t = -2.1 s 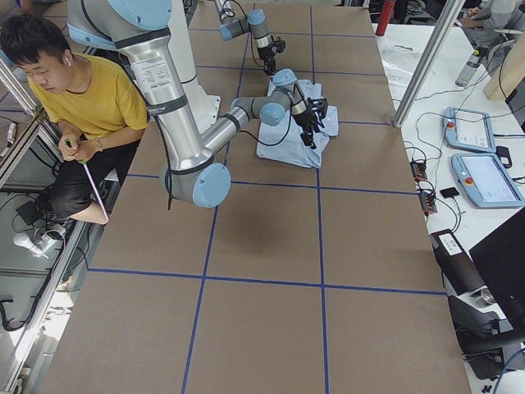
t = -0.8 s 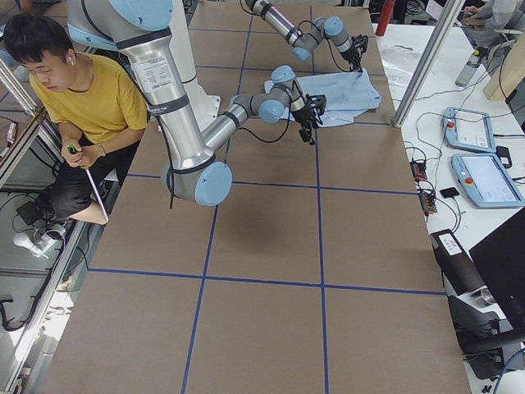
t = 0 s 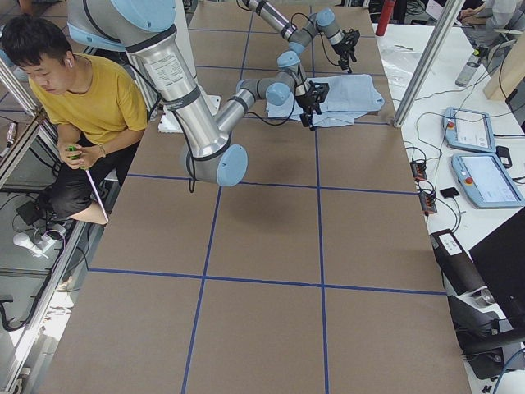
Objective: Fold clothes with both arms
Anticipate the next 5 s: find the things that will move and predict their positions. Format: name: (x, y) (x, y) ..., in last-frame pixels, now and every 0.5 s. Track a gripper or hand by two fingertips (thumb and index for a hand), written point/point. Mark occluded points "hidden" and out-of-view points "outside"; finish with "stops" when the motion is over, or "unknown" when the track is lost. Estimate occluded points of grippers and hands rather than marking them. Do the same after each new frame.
light blue shirt: (326, 99) (326, 99) (326, 99) (326, 99) (326, 99) (321, 104) (314, 114) (311, 117) stops
hand on the left: (80, 149)/(78, 155) (79, 151)/(77, 157) (79, 153)/(79, 162) (79, 155)/(80, 167) (80, 156)/(82, 172) stops
robot's left gripper: (355, 64)/(351, 74) (347, 63)/(342, 73) (347, 63)/(341, 74) (347, 63)/(342, 74) (347, 63)/(341, 74) (344, 67)/(339, 77) (342, 68)/(337, 77) (341, 68)/(335, 77) (334, 69)/(327, 77) stops
robot's right gripper: (319, 115)/(313, 130) (320, 109)/(310, 120) (318, 114)/(308, 123) (319, 117)/(312, 125) (315, 120)/(315, 121) (310, 120)/(310, 120) (297, 132)/(296, 132) (299, 120)/(295, 125) (304, 106)/(296, 115) (293, 107)/(290, 113) (290, 112)/(290, 117)

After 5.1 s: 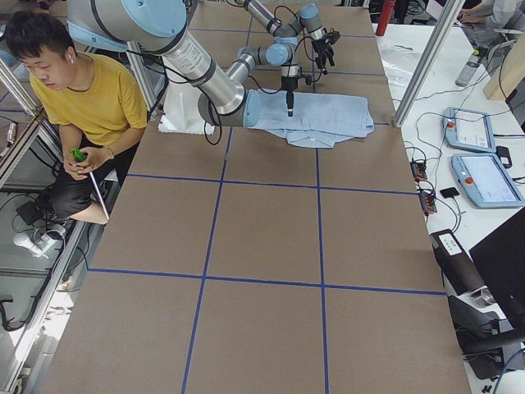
robot's left gripper: (332, 68)/(325, 76) (332, 68)/(325, 76) (332, 68)/(325, 76) (332, 68)/(325, 76) (332, 68)/(325, 76) (332, 68)/(325, 76) (331, 68)/(325, 76) (331, 67)/(324, 74) (317, 68)/(311, 73) (279, 77)/(275, 82) (267, 87)/(266, 92)
robot's right gripper: (290, 113)/(290, 117) (291, 114)/(292, 118) (292, 117)/(294, 121) (294, 119)/(295, 123) (297, 122)/(299, 124) (297, 132)/(300, 134) (291, 146)/(296, 149) (295, 127)/(298, 136) (297, 109)/(293, 124) (295, 107)/(289, 123) (294, 107)/(288, 123)

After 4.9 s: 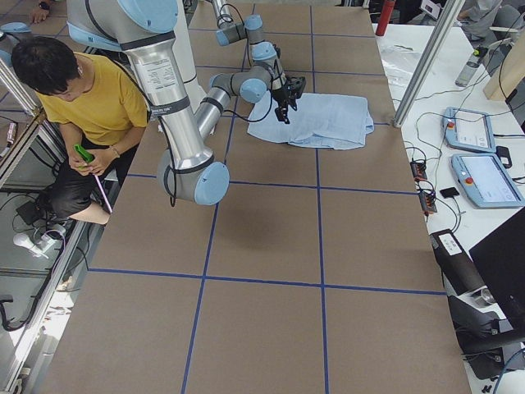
robot's left gripper: (267, 86)/(266, 92) (266, 89)/(265, 94) (264, 92)/(263, 96) (262, 95)/(261, 96) (262, 95)/(262, 95) (257, 95)/(257, 95) stops
robot's right gripper: (294, 107)/(288, 123) (294, 108)/(288, 124) (294, 109)/(288, 125) (293, 110)/(287, 126) (283, 111)/(274, 126) (263, 111)/(252, 124) (259, 110)/(247, 123) (260, 116)/(248, 127) (261, 121)/(248, 131) (260, 122)/(248, 131) (257, 122)/(251, 127)

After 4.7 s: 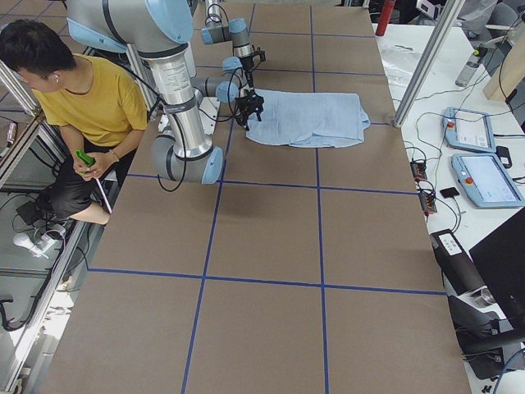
robot's left gripper: (253, 95)/(253, 95) (253, 95)/(253, 95) (253, 95)/(253, 95) (253, 95)/(253, 95) (252, 96)/(252, 96) (252, 96)/(252, 96) (252, 96)/(252, 96) (252, 96)/(252, 96) (252, 96)/(252, 96) (252, 96)/(252, 96) (246, 85)/(246, 85)
robot's right gripper: (260, 121)/(248, 130) (255, 123)/(251, 126) (252, 123)/(252, 123) (252, 121)/(252, 121) (253, 120)/(248, 125) (254, 116)/(241, 126) (253, 119)/(240, 128) (251, 123)/(245, 128) (252, 122)/(248, 125) (253, 123)/(253, 123) (251, 112)/(251, 112)

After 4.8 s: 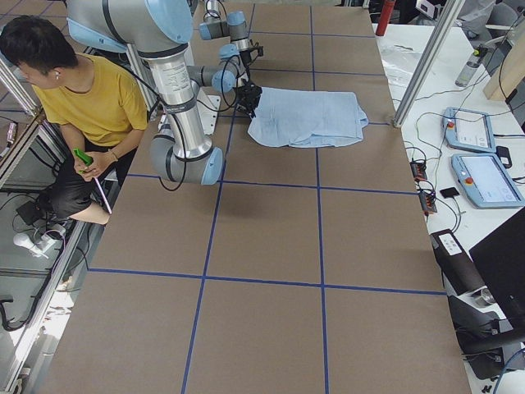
light blue shirt: (306, 117) (290, 114) (276, 112) (285, 112) (291, 113) (296, 114) (301, 115) stops
hand on the left: (84, 159)/(86, 169) (84, 159)/(87, 169) (84, 158)/(87, 168) (80, 156)/(82, 163) (82, 153)/(83, 162) (84, 149)/(84, 160) (85, 146)/(84, 158) (86, 145)/(85, 156) stops
hand on the right: (87, 154)/(81, 172) (87, 153)/(82, 171) (87, 153)/(82, 170) (85, 153)/(76, 167) (86, 152)/(78, 165) (87, 151)/(80, 163) (89, 150)/(81, 161) stops
robot's left gripper: (250, 92)/(250, 92) (241, 72)/(241, 72) (239, 66)/(239, 66) (273, 68)/(273, 68) (301, 70)/(301, 70) (315, 82)/(315, 82) (317, 85)/(317, 86) (315, 72)/(311, 80) (311, 68)/(307, 77) (311, 68)/(306, 77) (312, 52)/(305, 60)
robot's right gripper: (254, 118)/(254, 118) (240, 99)/(240, 99) (239, 90)/(239, 90) (266, 90)/(266, 91) (300, 94)/(299, 94) (322, 101)/(322, 101) (326, 104)/(325, 105) (333, 92)/(326, 104) (320, 105)/(314, 119) (295, 109)/(289, 123) (308, 118)/(306, 132)

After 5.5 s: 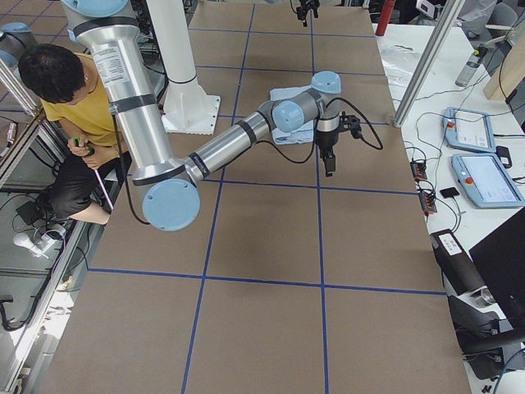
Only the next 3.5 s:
hand on the left: (84, 143)/(86, 151) outside outside (87, 140)/(89, 149) (95, 141)/(95, 149) stops
robot's left gripper: (315, 20)/(305, 28) (306, 0)/(298, 8) outside/(298, 2) outside outside stops
robot's right gripper: (323, 159)/(328, 176) (300, 220)/(304, 245) (271, 254)/(269, 282) (266, 262)/(262, 291) stops

